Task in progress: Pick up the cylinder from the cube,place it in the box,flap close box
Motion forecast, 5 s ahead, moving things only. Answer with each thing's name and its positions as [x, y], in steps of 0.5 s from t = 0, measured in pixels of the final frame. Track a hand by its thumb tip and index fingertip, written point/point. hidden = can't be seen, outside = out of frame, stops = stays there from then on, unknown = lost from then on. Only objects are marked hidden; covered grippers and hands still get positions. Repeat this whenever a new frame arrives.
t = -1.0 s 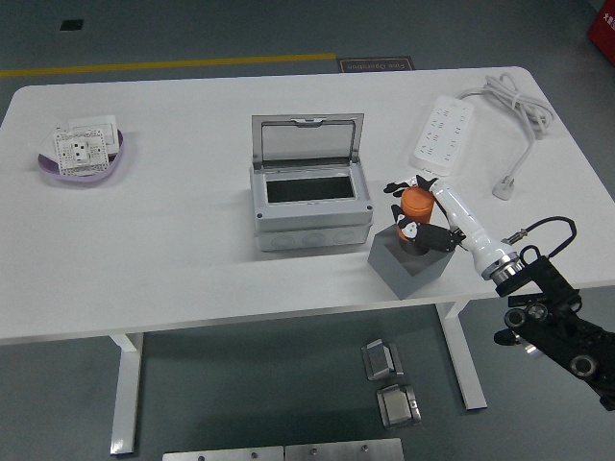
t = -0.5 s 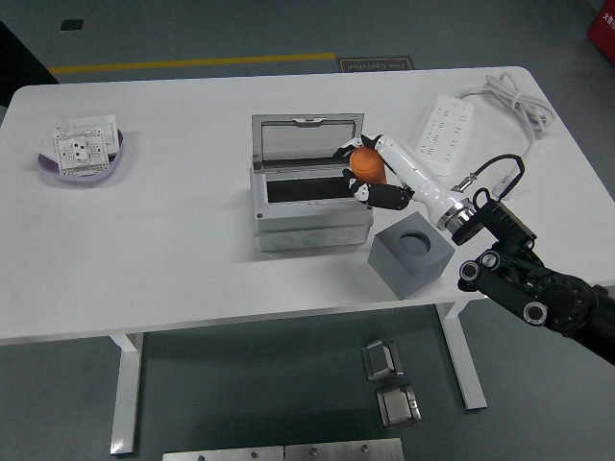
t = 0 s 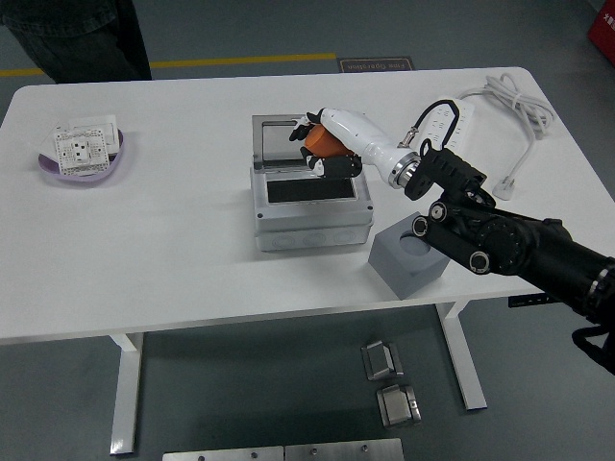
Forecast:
orange cylinder: [330, 145] [330, 167] [325, 177] [325, 189] [304, 199] stops
transparent hinged box lid: [307, 140] [307, 140] [307, 140] [307, 140] [307, 140] [307, 140] [308, 141] [309, 148] [310, 163] [310, 177] [310, 182]
white and black robot hand: [303, 149]/[292, 138] [302, 170]/[294, 158] [302, 188]/[292, 173] [298, 199]/[287, 163] [315, 199]/[307, 158] [293, 122]/[306, 85] [311, 144]/[312, 105] [307, 172]/[308, 132] [315, 193]/[311, 147] [341, 196]/[339, 149] [403, 175]/[410, 142]
human hand on the left: outside outside outside [179, 15]/[174, 21] [178, 36]/[172, 43] [175, 41]/[171, 48] [178, 45]/[174, 51] [180, 42]/[176, 50] [176, 39]/[174, 46] [155, 21]/[157, 26] outside
human hand on the right: outside outside [311, 61]/[310, 73] [302, 123]/[309, 145] [301, 122]/[308, 149] [299, 113]/[307, 152] [300, 113]/[307, 152] [299, 113]/[307, 152] [299, 112]/[307, 148] [295, 116]/[312, 131] [135, 75]/[151, 85]

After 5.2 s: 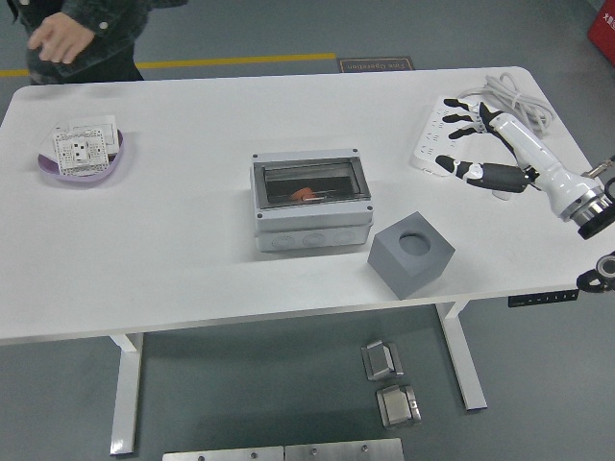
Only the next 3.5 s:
white and black robot hand: [437, 159]/[449, 137] [501, 158]/[485, 157] [504, 145]/[480, 150] [516, 138]/[495, 141] [524, 135]/[505, 138] [528, 134]/[510, 136] [522, 132]/[503, 134] [520, 126]/[495, 129]

